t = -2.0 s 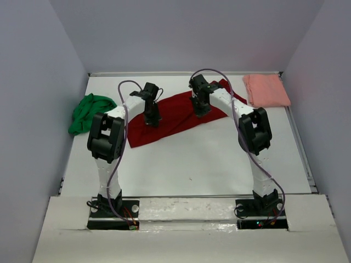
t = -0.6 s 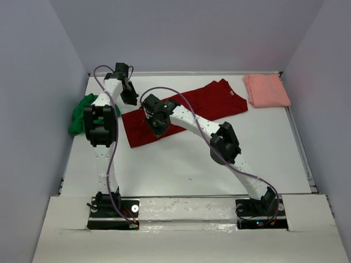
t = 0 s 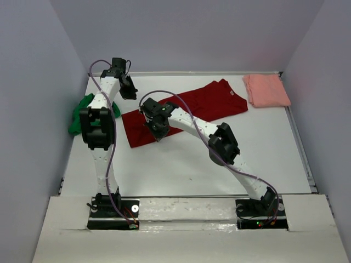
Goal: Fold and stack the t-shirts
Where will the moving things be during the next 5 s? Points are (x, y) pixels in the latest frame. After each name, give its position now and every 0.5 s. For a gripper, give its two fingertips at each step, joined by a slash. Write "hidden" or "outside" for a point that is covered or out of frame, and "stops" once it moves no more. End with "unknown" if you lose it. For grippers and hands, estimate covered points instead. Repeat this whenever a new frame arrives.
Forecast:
red t-shirt: (184, 113) (184, 113) (184, 113) (184, 113) (184, 113) (184, 113) (185, 114) (186, 123) (187, 131) (182, 135) (180, 136)
robot's left gripper: (136, 99)/(136, 99) (140, 107)/(140, 107) (145, 117)/(145, 117) (150, 121)/(150, 121) (152, 126)/(152, 126) (155, 131)/(155, 131) (157, 133)/(157, 133) (172, 154)/(172, 154) (193, 171)/(193, 171) (207, 165)/(207, 165) (195, 138)/(195, 138)
robot's right gripper: (157, 141)/(157, 141) (181, 111)/(181, 111) (218, 86)/(218, 86) (213, 93)/(213, 93) (215, 96)/(215, 96) (215, 105)/(215, 105) (216, 105)/(216, 105) (217, 106)/(217, 106) (211, 103)/(211, 103) (199, 104)/(199, 104) (197, 92)/(201, 91)

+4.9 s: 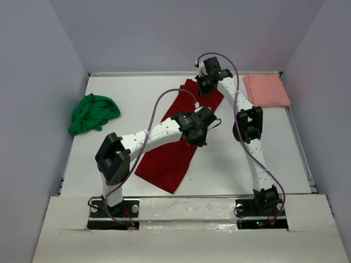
red t-shirt: (180, 136) (180, 136) (180, 136) (180, 136) (180, 135) (184, 135) (194, 134) (194, 134) (190, 134) stops
robot's left gripper: (200, 145)/(200, 145) (167, 120)/(167, 120) (163, 139)/(163, 139) (161, 140)/(161, 140) (162, 141)/(162, 141) (168, 145)/(168, 145) (184, 152)/(184, 152) (179, 149)/(179, 149) (173, 141)/(173, 141) (172, 137)/(172, 137) (160, 149)/(160, 149)
robot's right gripper: (198, 95)/(198, 95) (208, 87)/(208, 87) (209, 111)/(209, 111) (206, 115)/(206, 115) (205, 115)/(205, 115) (202, 110)/(202, 110) (205, 108)/(205, 108) (205, 109)/(205, 109) (212, 104)/(214, 104) (213, 109)/(222, 109) (210, 146)/(218, 146)

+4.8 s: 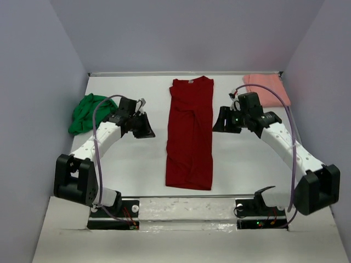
robot's left gripper: (155, 136)/(155, 136) (163, 157)/(163, 157) (163, 166)/(164, 166) (165, 173)/(165, 172) (163, 179)/(170, 177) (165, 182)/(171, 180) (170, 181)/(171, 180) (170, 181)/(170, 181) (172, 181)/(172, 181) (172, 181)/(172, 181) (169, 180)/(169, 180)
robot's right gripper: (211, 130)/(220, 131) (211, 165)/(218, 166) (210, 180)/(219, 181) (204, 182)/(214, 183) (204, 181)/(213, 182) (203, 181)/(213, 182) (203, 180)/(213, 181) (202, 180)/(211, 182) (204, 186)/(211, 188) (204, 186)/(205, 186) (205, 186)/(205, 186)

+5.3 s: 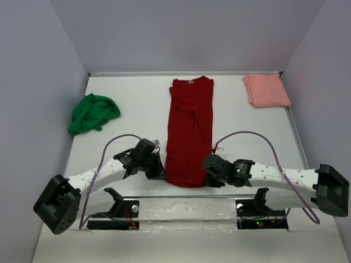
red t-shirt: (190, 133) (190, 128) (191, 118) (191, 116) (191, 114) (191, 113) stops
robot's left gripper: (168, 177)/(168, 177) (171, 170)/(171, 170) (174, 150)/(174, 150) (172, 136)/(172, 136) (175, 128)/(175, 128) (174, 124)/(174, 124) (174, 121)/(174, 121) (174, 118)/(174, 118) (171, 118)/(174, 117) (169, 99)/(178, 97) (163, 110)/(173, 108)
robot's right gripper: (204, 184)/(204, 184) (209, 174)/(209, 174) (214, 151)/(214, 151) (211, 136)/(211, 136) (212, 129)/(212, 129) (210, 125)/(210, 125) (208, 121)/(208, 121) (206, 122)/(206, 122) (204, 117)/(207, 116) (202, 103)/(209, 101) (208, 105)/(215, 103)

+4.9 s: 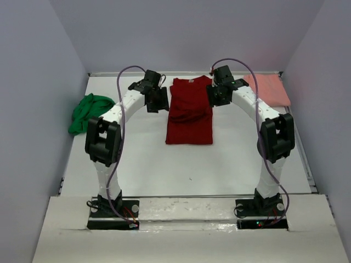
robot's left gripper: (159, 112)/(169, 110) (179, 115)/(179, 115) (183, 122)/(183, 122) (183, 118)/(183, 118) (179, 112)/(179, 112) (178, 110)/(178, 110) (182, 114)/(182, 114) (178, 110)/(178, 110) (178, 108)/(178, 108) (176, 109)/(176, 109) (158, 107)/(168, 105)
robot's right gripper: (209, 107)/(218, 105) (209, 115)/(209, 115) (204, 118)/(204, 118) (200, 112)/(200, 112) (200, 110)/(200, 110) (202, 107)/(202, 107) (202, 108)/(202, 108) (202, 108)/(202, 108) (205, 108)/(205, 108) (213, 103)/(214, 102) (211, 119)/(224, 118)

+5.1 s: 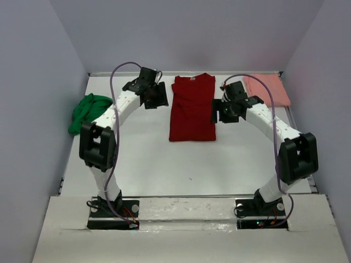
red t-shirt: (192, 108) (192, 108) (192, 108) (192, 108) (192, 108) (192, 108) (192, 108) (192, 108) (193, 110) (193, 123) (194, 137)
robot's left gripper: (157, 108)/(168, 105) (161, 141)/(171, 137) (164, 135)/(173, 130) (164, 135)/(173, 131) (170, 136)/(178, 131) (171, 136)/(179, 130) (171, 135)/(179, 131) (174, 135)/(175, 134) (175, 137)/(175, 137) (174, 148)/(174, 148) (174, 166)/(174, 166)
robot's right gripper: (211, 122)/(224, 121) (208, 138)/(218, 141) (210, 132)/(219, 137) (212, 131)/(221, 136) (210, 130)/(217, 136) (209, 129)/(216, 135) (209, 129)/(215, 134) (212, 132)/(214, 134) (211, 134)/(211, 134) (216, 147)/(216, 147) (219, 164)/(219, 164)

